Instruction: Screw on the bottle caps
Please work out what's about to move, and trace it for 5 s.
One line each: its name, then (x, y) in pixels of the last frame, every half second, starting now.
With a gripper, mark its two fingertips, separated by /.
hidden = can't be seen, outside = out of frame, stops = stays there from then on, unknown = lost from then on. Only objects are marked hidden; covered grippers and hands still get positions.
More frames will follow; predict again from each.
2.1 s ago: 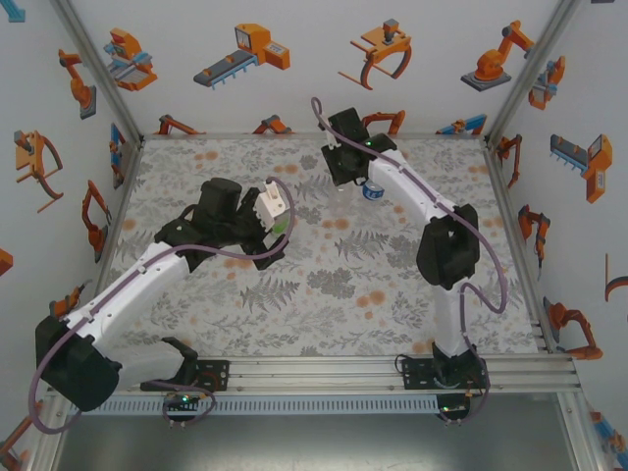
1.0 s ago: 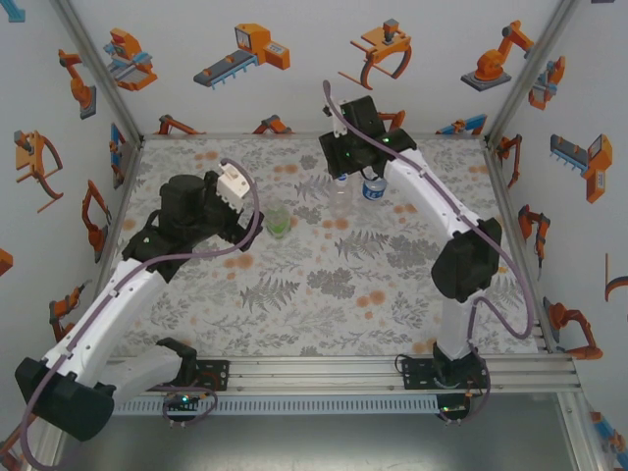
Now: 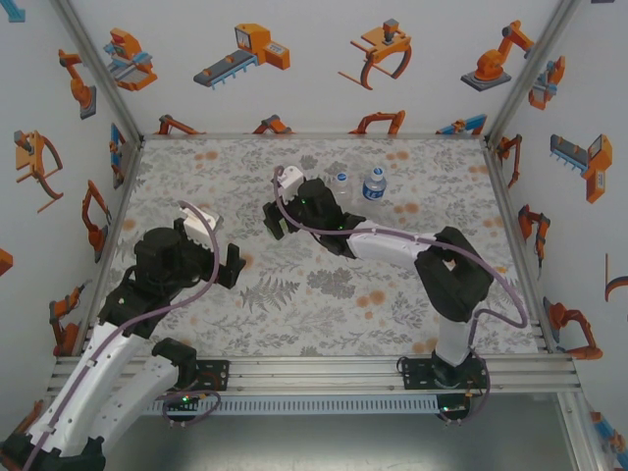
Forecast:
clear bottle with green label: (278, 218) (278, 218) (281, 215) (297, 221) (318, 233) (325, 233) (321, 225) (317, 219) (303, 209) (292, 207) (282, 204)
robot's left gripper: (211, 229)/(244, 246) (210, 229)/(244, 243) (224, 230)/(254, 246) (257, 215)/(279, 240) (292, 207)/(304, 241) (316, 215)/(314, 248) (331, 224)/(326, 248) (331, 229)/(326, 249) (299, 207)/(302, 224) (284, 204)/(290, 221) (279, 206)/(286, 223)
robot's right gripper: (262, 207)/(282, 192) (259, 210)/(276, 199) (265, 208)/(279, 198) (286, 210)/(299, 194) (310, 227)/(322, 208) (310, 236)/(319, 217) (308, 224)/(318, 205) (306, 224)/(315, 204) (336, 204)/(359, 187) (367, 211)/(387, 209) (367, 227)/(384, 228)

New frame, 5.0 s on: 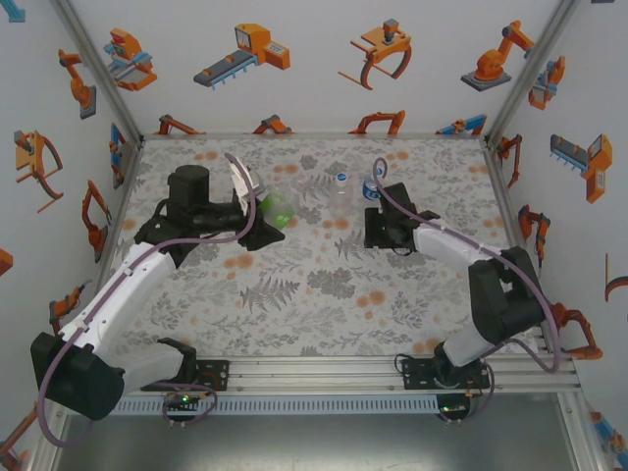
robot's right gripper: (367, 228)/(384, 228) (365, 232)/(379, 233) (365, 234)/(376, 234) (326, 246)/(337, 245) (324, 256)/(337, 253) (322, 252)/(336, 250) (321, 252)/(334, 250) (321, 253)/(334, 251) (323, 257)/(333, 255) (322, 254)/(328, 255) (348, 252)/(362, 256)

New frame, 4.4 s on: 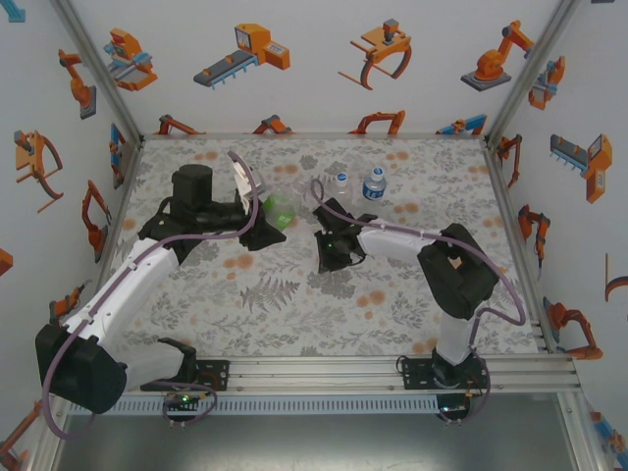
clear bottle with green label: (285, 205) (285, 206) (285, 206) (286, 206) (286, 206) (286, 206) (286, 207) (288, 217) (296, 250) (296, 255) (295, 258)
clear bottle cap: (326, 269) (328, 268) (331, 266) (332, 266) (332, 266) (332, 266) (334, 263) (341, 250) (336, 246) (327, 251) (321, 254)
robot's left gripper: (281, 208)/(287, 224) (282, 209)/(288, 224) (283, 209)/(288, 225) (283, 209)/(288, 225) (283, 209)/(289, 225) (283, 209)/(289, 225) (283, 210)/(289, 225) (288, 218)/(292, 237) (294, 246)/(293, 268) (294, 250)/(292, 272) (293, 253)/(291, 274)
robot's right gripper: (318, 255)/(324, 255) (343, 250)/(356, 254) (336, 237)/(352, 238) (327, 249)/(342, 248) (327, 252)/(340, 251) (328, 254)/(340, 253) (330, 250)/(341, 249) (334, 230)/(344, 225) (327, 244)/(332, 231) (318, 251)/(320, 237) (311, 254)/(312, 239)

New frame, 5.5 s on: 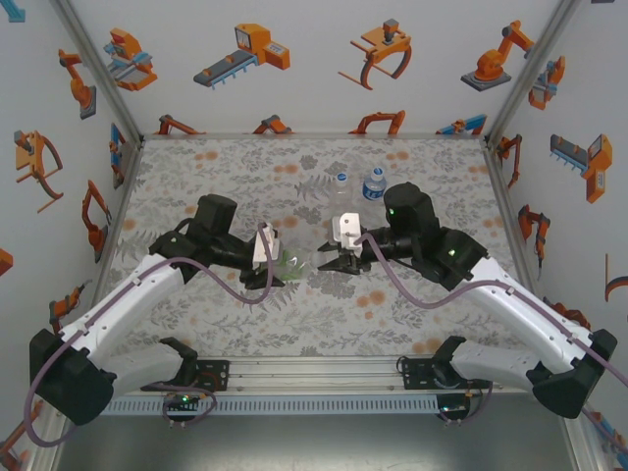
clear bottle with green label: (295, 262) (293, 267) (293, 261) (295, 259) (297, 258) (297, 257) (297, 257) (297, 256) (300, 253) (327, 239) (375, 213)
clear bottle cap: (322, 258) (320, 263) (318, 255) (320, 252) (322, 250) (323, 250) (322, 251) (322, 249) (323, 241) (330, 235) hidden
robot's left gripper: (294, 258)/(291, 280) (294, 263)/(290, 285) (290, 257)/(288, 277) (289, 252)/(289, 272) (297, 252)/(294, 273) (297, 254)/(295, 276) (297, 255)/(294, 277) (296, 253)/(294, 273) (295, 251)/(294, 272) (297, 237)/(295, 276) (296, 236)/(295, 275)
robot's right gripper: (313, 263)/(312, 248) (312, 270)/(309, 255) (309, 239)/(316, 234) (317, 228)/(325, 234) (312, 232)/(324, 215) (313, 260)/(313, 236) (312, 259)/(312, 244) (318, 231)/(325, 232) (322, 226)/(330, 232) (349, 203)/(360, 207) (389, 180)/(400, 181)

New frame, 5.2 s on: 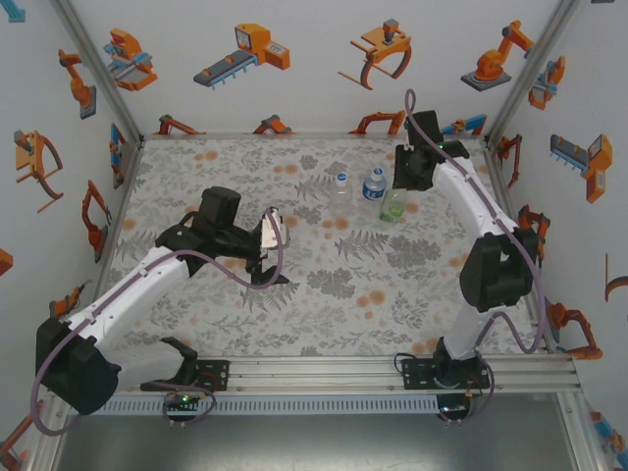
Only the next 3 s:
clear bottle with green label: (394, 203) (402, 191) stops
robot's left gripper: (296, 236)/(296, 275) (297, 237)/(297, 275) (297, 237)/(297, 275) (284, 223)/(294, 256) (231, 224)/(259, 243) (212, 227)/(243, 239) (198, 221)/(229, 229)
robot's right gripper: (397, 170)/(408, 171) (406, 158)/(417, 159) (402, 159)/(420, 161) (411, 168)/(440, 171) (413, 219)/(448, 221) (417, 220)/(451, 221) (423, 223)/(457, 226)

